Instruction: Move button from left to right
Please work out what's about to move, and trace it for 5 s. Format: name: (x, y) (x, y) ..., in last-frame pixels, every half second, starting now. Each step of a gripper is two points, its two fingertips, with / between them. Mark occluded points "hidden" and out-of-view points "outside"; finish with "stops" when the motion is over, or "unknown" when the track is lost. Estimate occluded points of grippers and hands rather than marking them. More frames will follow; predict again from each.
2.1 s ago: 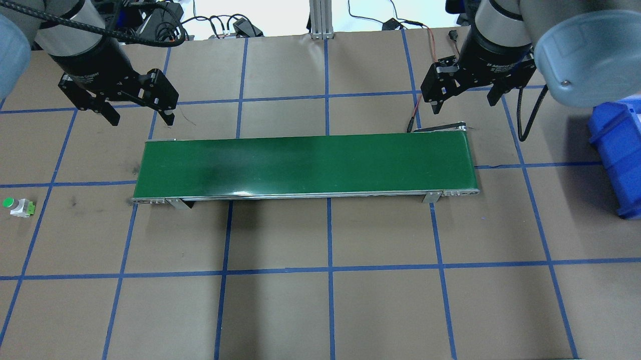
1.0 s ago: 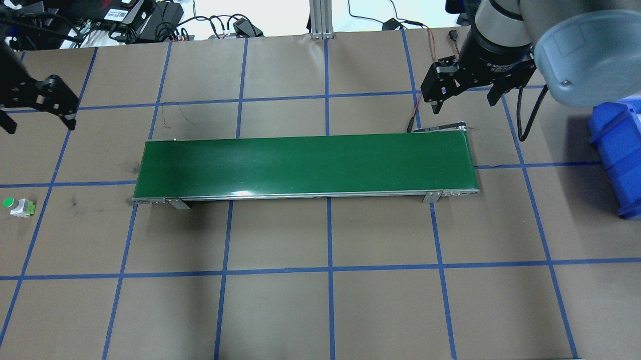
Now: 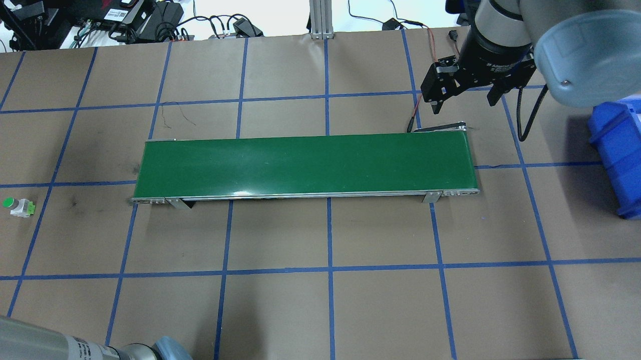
green push button: (20, 207) (20, 207) (20, 207) (20, 207) (20, 207) (18, 207) (8, 197) (26, 168) (76, 139) (123, 136) (138, 147)
robot's left gripper: outside outside/(5, 185) outside/(26, 196) outside/(35, 201) (15, 209)/(30, 207) (23, 209)/(23, 209) (8, 201)/(8, 201) (17, 165)/(17, 165) (85, 140)/(85, 140) (131, 137)/(131, 137) (143, 152)/(143, 152)

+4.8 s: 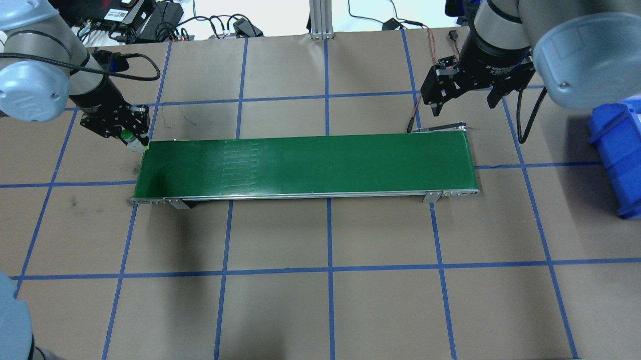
green push button: (134, 141) (144, 158) (153, 164) (173, 162) (200, 162) (225, 161) (251, 160) (278, 159) (304, 159) (330, 158) (357, 157)
robot's left gripper: (139, 143)/(139, 143) (149, 162)/(149, 162) (132, 166)/(168, 161) (126, 164)/(166, 156) (98, 143)/(146, 130) (91, 133)/(141, 120) (94, 133)/(144, 121) (104, 133)/(155, 123) (104, 133)/(154, 123) stops
robot's right gripper: (435, 111)/(487, 105) (436, 111)/(487, 105) (436, 112)/(487, 105) (436, 111)/(487, 105) (426, 112)/(476, 104) (397, 97)/(440, 91) (361, 106)/(400, 107) (340, 122)/(377, 123) (327, 126)/(364, 130) (326, 130)/(362, 138) (340, 152)/(356, 156)

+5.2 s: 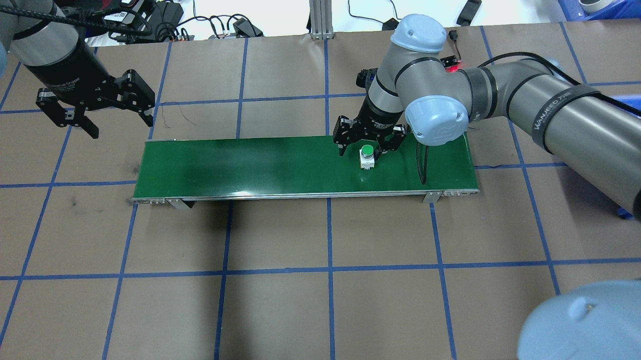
green push button: (368, 157) (381, 154) (418, 133) (519, 106) (619, 109) hidden hidden hidden hidden hidden hidden
robot's right gripper: (353, 156)/(358, 157) (376, 163)/(376, 163) (403, 135)/(403, 135) (511, 107)/(511, 107) outside outside outside outside outside outside outside

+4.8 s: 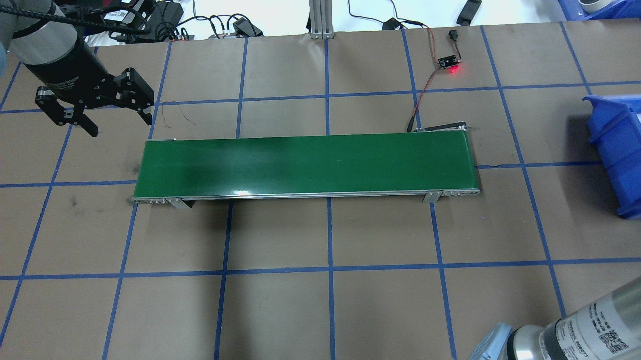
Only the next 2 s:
robot's left gripper: (97, 133)/(148, 122) (97, 133)/(148, 122) (91, 131)/(143, 122) (119, 125)/(171, 117) (132, 126)/(184, 119)
robot's right gripper: outside outside (633, 97)/outside (527, 79)/(581, 77) (439, 93)/(496, 93)

